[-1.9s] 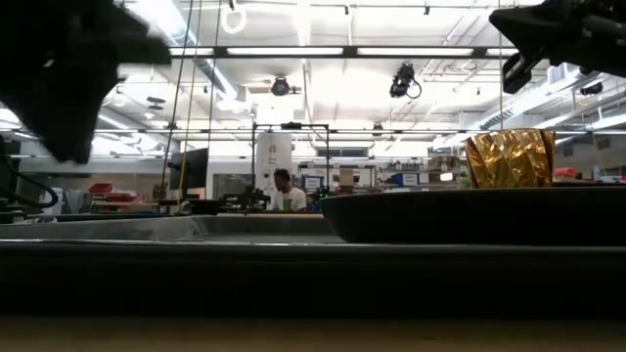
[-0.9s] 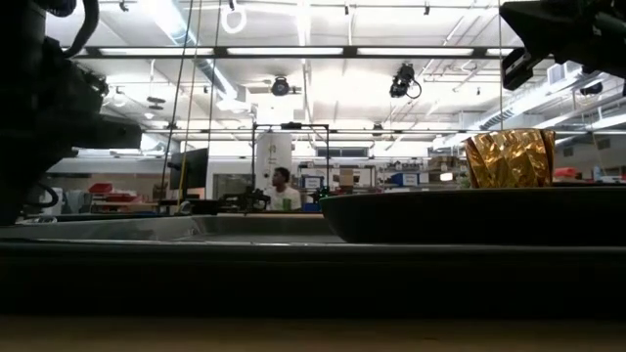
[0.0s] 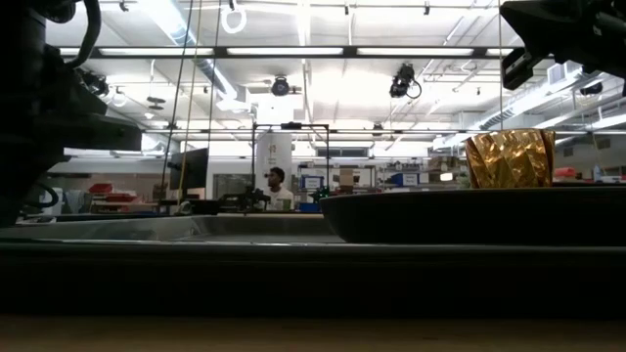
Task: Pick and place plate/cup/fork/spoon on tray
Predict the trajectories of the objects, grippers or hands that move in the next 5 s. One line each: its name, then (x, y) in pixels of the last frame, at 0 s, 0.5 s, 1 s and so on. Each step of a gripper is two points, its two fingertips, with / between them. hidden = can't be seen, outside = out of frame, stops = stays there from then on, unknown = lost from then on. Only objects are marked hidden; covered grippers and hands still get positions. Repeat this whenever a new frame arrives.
fork with red handle: (22, 224) (36, 223) (42, 219) (60, 185) (204, 177) (255, 174) (240, 216) (255, 233) (268, 240) stops
robot's left gripper: outside outside outside (61, 190)/(66, 190) (228, 185)/(233, 182) (299, 137)/(303, 134) (260, 218)/(266, 216) (261, 244)/(267, 242) (247, 255)/(274, 248) (252, 256)/(279, 248) (259, 234)/(285, 226)

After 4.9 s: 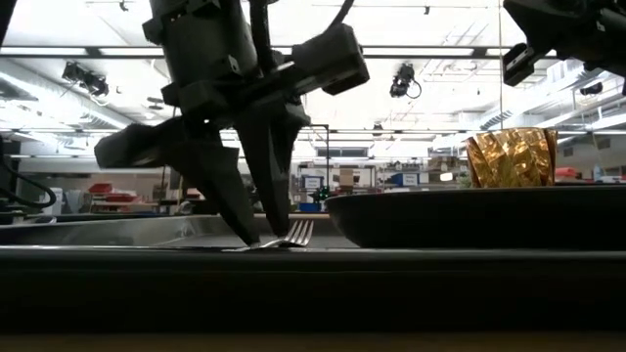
fork with red handle: (271, 242) (271, 242) (271, 242) (271, 242) (273, 242) (281, 242) stops
robot's left gripper: (255, 242)/(281, 234) (247, 238)/(274, 230) (204, 231)/(226, 212) (184, 253)/(186, 245) (195, 267)/(198, 262) (216, 262)/(222, 255) (221, 261)/(225, 255) (188, 266)/(187, 257) (210, 261)/(212, 255) (262, 247)/(271, 239) (161, 138)/(165, 134)

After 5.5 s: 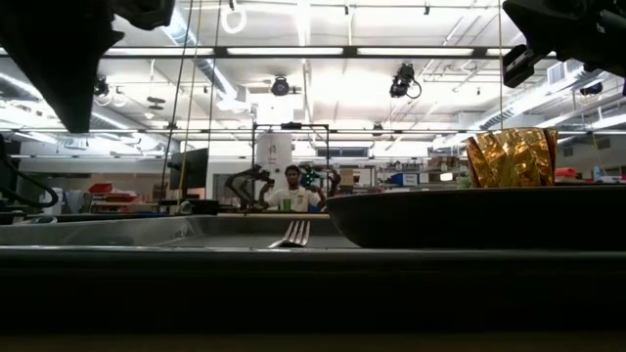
spoon with wooden handle: hidden hidden hidden hidden hidden (20, 227) (31, 224) (79, 212) (135, 197) (164, 201) (162, 229)
robot's left gripper: (76, 132)/(76, 132) outside outside outside outside outside outside (20, 213)/(37, 211) (163, 184)/(176, 177) (192, 213)/(207, 204) (170, 245)/(188, 236)

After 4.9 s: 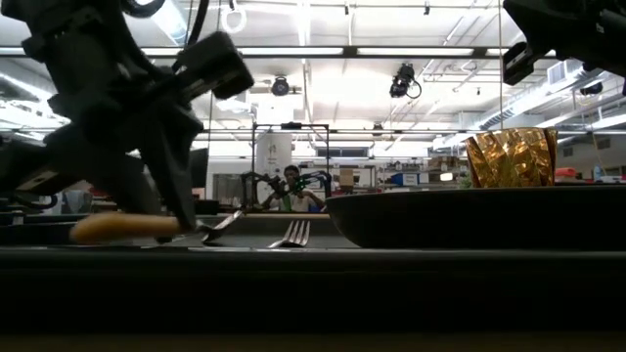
spoon with wooden handle: (155, 227) (194, 236) stops
robot's left gripper: (172, 236)/(189, 227) (160, 248)/(201, 225) (249, 109)/(267, 79) (319, 20)/(331, 13) (343, 13)/(349, 14) outside outside outside (166, 48)/(145, 27) (138, 70)/(111, 50) (141, 66)/(116, 50)
robot's right gripper: (515, 4)/(515, 4) (515, 4)/(515, 4) (522, 3)/(522, 3) (496, 40)/(496, 40) (487, 51)/(487, 51) stops

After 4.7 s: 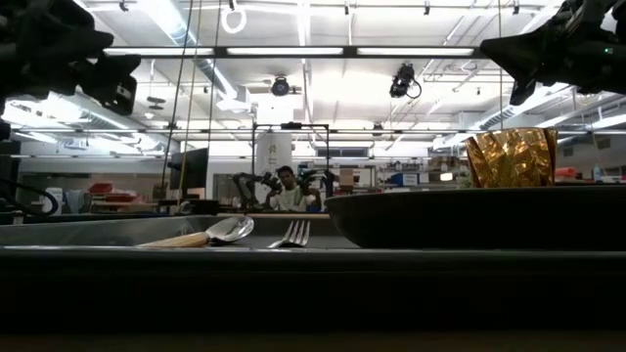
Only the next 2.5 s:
robot's left gripper: (138, 64)/(111, 45) (142, 55)/(117, 37) (141, 45)/(115, 27) stops

